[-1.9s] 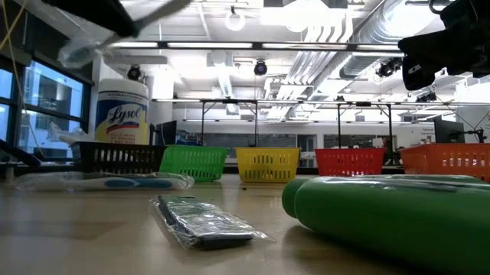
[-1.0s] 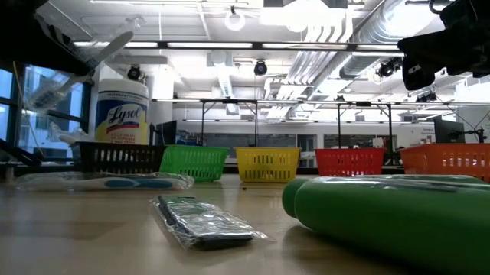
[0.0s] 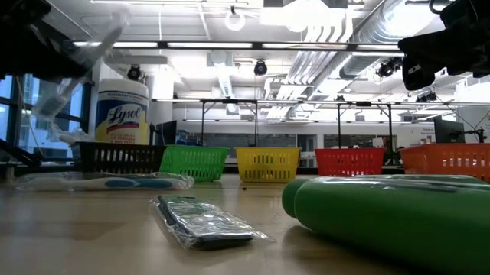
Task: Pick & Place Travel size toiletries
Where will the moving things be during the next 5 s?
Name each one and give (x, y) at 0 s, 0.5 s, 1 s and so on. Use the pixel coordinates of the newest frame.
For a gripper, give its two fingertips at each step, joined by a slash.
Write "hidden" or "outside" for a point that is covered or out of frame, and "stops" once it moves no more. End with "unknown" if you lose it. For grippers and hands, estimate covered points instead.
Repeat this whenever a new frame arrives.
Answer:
wrapped grey and white toothbrush: (81, 68) (82, 34) (78, 5) (123, 11) (136, 23) (142, 53) (147, 83) (145, 92) (142, 95) (138, 105) (136, 126)
robot's left gripper: (91, 72)/(89, 71) (97, 11)/(96, 10) outside (134, 4)/(132, 4) (145, 21)/(143, 21) (155, 66)/(153, 66) (153, 94)/(151, 94) (151, 98)/(150, 98) (148, 101)/(147, 102) (142, 115)/(140, 116) (137, 138)/(135, 138)

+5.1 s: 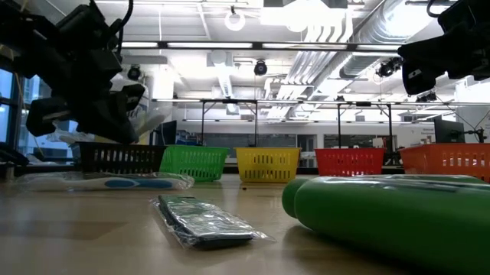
wrapped grey and white toothbrush: (136, 130) (136, 137) (144, 145) stops
robot's left gripper: (136, 139)/(134, 139) (134, 144)/(132, 145) (142, 137)/(135, 141) (151, 124)/(145, 125) (160, 72)/(156, 68) (116, 13)/(116, 12) (114, 59)/(114, 59) (107, 67)/(107, 67) (105, 68)/(105, 68) (107, 90)/(107, 90) (108, 85)/(108, 85)

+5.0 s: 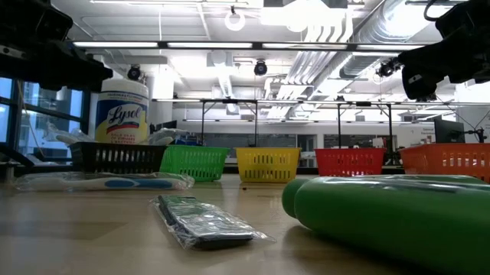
robot's right gripper: (401, 58)/(401, 58) (402, 59)/(401, 59) (402, 59)/(401, 59) (402, 59)/(401, 59) (402, 59)/(401, 59) (395, 62)/(394, 62) (395, 63)/(394, 63) (395, 75)/(395, 75) (393, 42)/(393, 42) (341, 71)/(341, 71) (360, 113)/(347, 122)

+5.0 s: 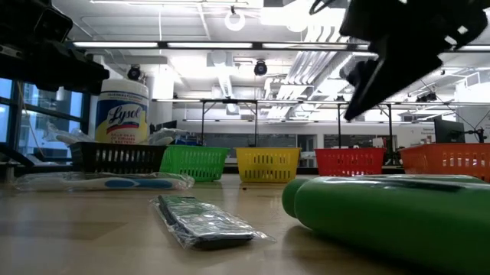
wrapped dark comb: hidden hidden hidden hidden hidden hidden hidden (365, 165) (359, 145) (357, 117) (370, 82)
robot's right gripper: (356, 109)/(345, 117) (363, 168)/(353, 166) (372, 180)/(362, 177) (373, 184)/(366, 179) (380, 201)/(372, 194) (381, 205)/(375, 201) (368, 196)/(368, 196) (355, 163)/(355, 163) (346, 138)/(346, 138) (350, 135)/(350, 135) (360, 70)/(360, 70)

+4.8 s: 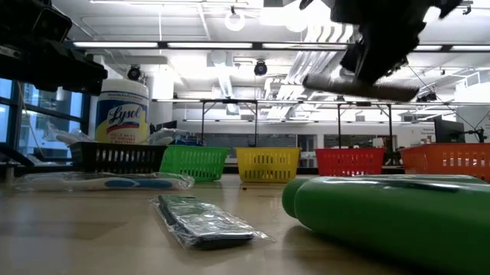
wrapped dark comb: (361, 88) (385, 74) (404, 69) (411, 80) (406, 91) (397, 91) (391, 80) (385, 69) (374, 77) (360, 98) (357, 103)
robot's right gripper: (354, 97)/(354, 97) (384, 71)/(384, 71) (396, 68)/(396, 68) (403, 84)/(403, 84) (400, 96)/(400, 96) (390, 100)/(390, 100) (389, 101)/(389, 101) (385, 81)/(385, 81) (365, 72)/(365, 72) (354, 97)/(354, 97) (349, 102)/(349, 102)

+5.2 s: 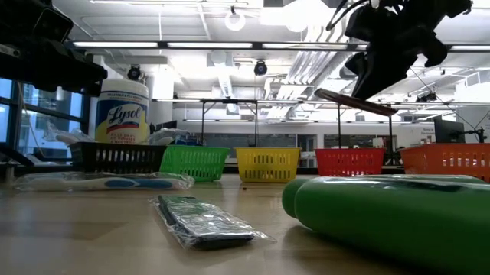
wrapped dark comb: (356, 102) (353, 104) (352, 119) (352, 142) (350, 151) (347, 160) (346, 166) (344, 167) stops
robot's right gripper: (351, 104)/(351, 104) (349, 104)/(349, 104) (348, 116)/(348, 116) (346, 148)/(346, 148) (346, 158)/(346, 158) (337, 155)/(336, 155) (337, 168)/(337, 168) (341, 170)/(333, 166) (331, 112)/(324, 104) outside outside

